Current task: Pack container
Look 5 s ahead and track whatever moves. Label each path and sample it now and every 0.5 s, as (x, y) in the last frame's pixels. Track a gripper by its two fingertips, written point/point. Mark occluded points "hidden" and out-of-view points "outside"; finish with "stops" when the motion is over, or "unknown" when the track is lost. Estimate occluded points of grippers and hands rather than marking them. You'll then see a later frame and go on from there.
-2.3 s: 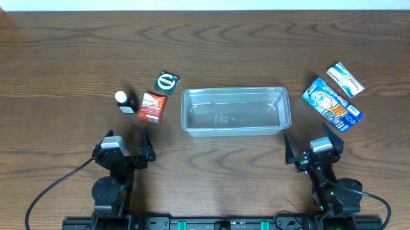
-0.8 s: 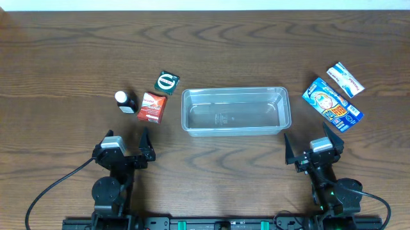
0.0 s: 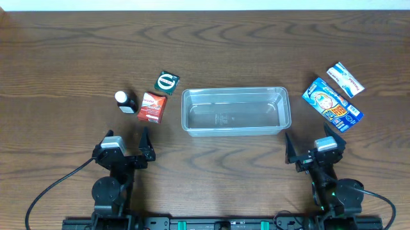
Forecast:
blue Kool Fever box: (332, 105) (332, 105) (332, 105) (332, 105) (332, 105) (331, 106) (328, 106) (334, 96) (292, 80) (267, 92) (255, 100)
robot's right gripper: (288, 133)/(323, 124) (300, 96)/(340, 86) (298, 71)/(333, 63) (320, 80)/(353, 73) (317, 94)/(341, 90) (323, 101)/(341, 99) (330, 101)/(332, 101) (337, 92)/(337, 92) (295, 71)/(295, 71) (261, 87)/(261, 87) (254, 99)/(254, 99)

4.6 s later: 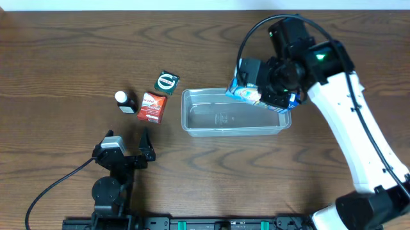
blue Kool Fever box: (263, 96) (254, 101) (257, 101) (257, 103) (255, 105) (254, 106) (254, 113) (254, 118) stops
robot's right gripper: (260, 91)/(260, 91) (252, 98)/(252, 98) (258, 97)/(258, 97) (255, 100)/(255, 100) (254, 104)/(254, 97) (249, 111)/(251, 96) (247, 126)/(249, 111) (230, 109)/(240, 82) (230, 96)/(252, 88) (291, 57)/(324, 62) (314, 75)/(345, 70)

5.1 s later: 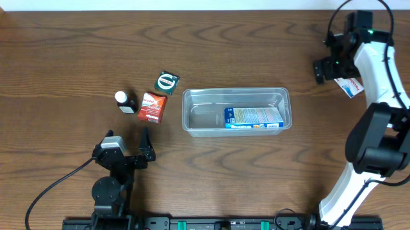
white Panadol box: (346, 80) (346, 80) (346, 80) (345, 81) (342, 76) (320, 83) (293, 94) (266, 105) (259, 114) (256, 109) (255, 107)
robot's right gripper: (318, 79)/(349, 73) (334, 86)/(361, 79) (333, 84)/(356, 76) (337, 83)/(349, 80) (335, 83)/(346, 82) (305, 59)/(316, 54) (260, 100)/(265, 90) (260, 113)/(261, 102) (259, 123)/(258, 111) stops

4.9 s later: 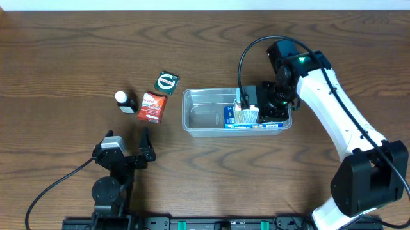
robot's left gripper: (112, 132)/(146, 132) (112, 132)/(146, 132) (112, 132)/(146, 132) (112, 132)/(146, 132) (112, 132)/(146, 132) (112, 132)/(146, 132) (112, 132)/(146, 132) (112, 132)/(146, 132) (108, 132)/(143, 131) (107, 132)/(142, 131) (116, 120)/(152, 125)
robot's right gripper: (258, 122)/(257, 108) (251, 120)/(254, 110) (235, 120)/(242, 112) (249, 121)/(250, 120) (256, 117)/(256, 117) (257, 125)/(257, 125) (258, 127)/(258, 127) (256, 116)/(258, 115) (296, 68)/(329, 75) (335, 68)/(367, 82) (335, 68)/(367, 82)

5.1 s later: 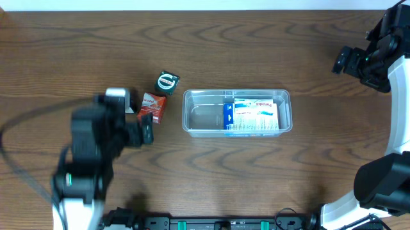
red Panadol box: (152, 107) (152, 107) (152, 107) (152, 107) (152, 107) (152, 107) (153, 108) (155, 104) (167, 92) (202, 103) hidden
robot's left gripper: (117, 113)/(153, 117) (136, 106)/(166, 109) (140, 103)/(169, 107) (146, 102)/(174, 109) (142, 98)/(170, 105) (144, 107)/(170, 111) (147, 109)/(166, 111) (143, 109)/(163, 108) (162, 97)/(183, 95) (205, 111)/(225, 112) (208, 117)/(227, 117)

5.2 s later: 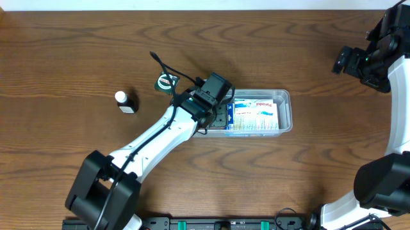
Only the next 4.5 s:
robot's left gripper: (208, 118)/(227, 118) (208, 119)/(226, 120) (208, 120)/(226, 121) (206, 120)/(228, 121) (209, 108)/(233, 110) (176, 73)/(211, 82) (134, 67)/(165, 73) (140, 53)/(171, 59) (148, 69)/(176, 74) (152, 79)/(178, 85)

